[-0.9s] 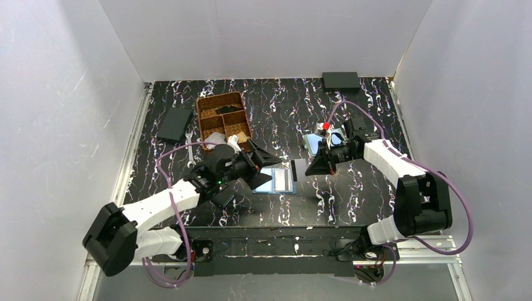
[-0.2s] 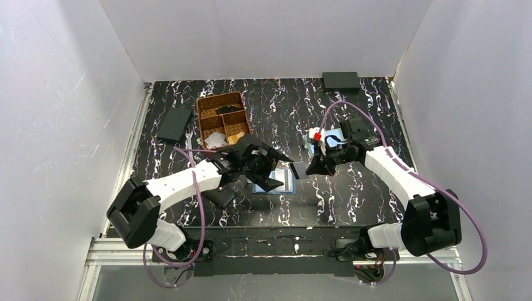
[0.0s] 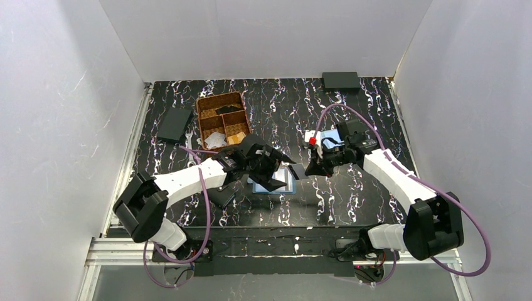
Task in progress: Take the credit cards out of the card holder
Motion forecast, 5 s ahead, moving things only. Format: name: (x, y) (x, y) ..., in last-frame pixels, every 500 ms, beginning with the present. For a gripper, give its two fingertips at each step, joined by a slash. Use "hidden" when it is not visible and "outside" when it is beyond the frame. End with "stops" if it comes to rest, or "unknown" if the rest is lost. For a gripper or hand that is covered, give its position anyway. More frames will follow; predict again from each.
grey credit card with black stripe: (298, 171) (298, 174) (291, 174) (274, 173) (267, 169) (256, 165) (251, 162) (242, 156) (229, 148) (217, 140) (212, 135)
robot's left gripper: (286, 183)/(295, 163) (295, 171)/(296, 170) (285, 176)/(285, 176) (267, 176)/(267, 176) (260, 170)/(261, 171) (249, 167)/(249, 167) (245, 165)/(246, 165) (240, 161)/(240, 162) (228, 155)/(229, 155) (214, 144)/(214, 144) (211, 139)/(212, 139)
robot's right gripper: (305, 173)/(305, 173) (303, 176)/(303, 176) (310, 189)/(308, 168) (314, 183)/(314, 163) (315, 181)/(316, 161) stops

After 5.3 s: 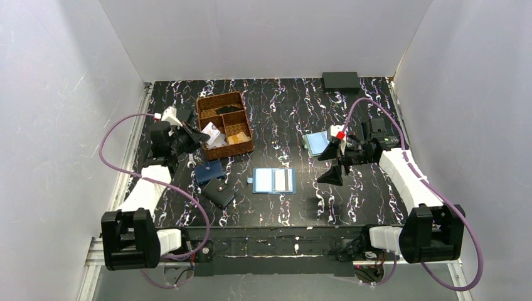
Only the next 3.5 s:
robot's left gripper: (208, 136)/(208, 136) (209, 133)/(210, 132) (203, 131)/(208, 127) (187, 138)/(205, 129) (199, 166)/(216, 159) (204, 171)/(219, 163) stops
robot's right gripper: (317, 180)/(318, 159) (317, 179)/(318, 159) (317, 179)/(319, 159) (318, 178)/(320, 158) (325, 166)/(334, 147) (336, 134)/(356, 119) (331, 139)/(350, 127) (335, 122)/(356, 113)

